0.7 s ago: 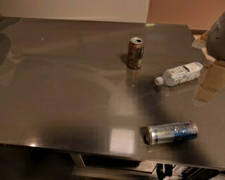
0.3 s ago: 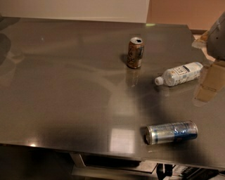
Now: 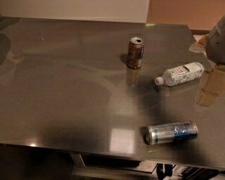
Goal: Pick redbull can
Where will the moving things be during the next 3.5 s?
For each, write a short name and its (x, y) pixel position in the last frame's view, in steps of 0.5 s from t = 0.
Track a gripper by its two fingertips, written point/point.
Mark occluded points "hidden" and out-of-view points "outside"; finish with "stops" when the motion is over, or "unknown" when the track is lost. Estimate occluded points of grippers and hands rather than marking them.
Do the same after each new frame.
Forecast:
silver and blue Red Bull can: (172, 133) (172, 133) (172, 133) (172, 133) (172, 133) (172, 133) (172, 133) (176, 121)
robot gripper: (190, 49)/(200, 110) (185, 65)/(202, 129) (179, 78)/(200, 143) (173, 89)/(197, 154) (167, 101)/(194, 165) (167, 116)/(182, 152) (168, 124)/(177, 143) (172, 111)/(181, 131)

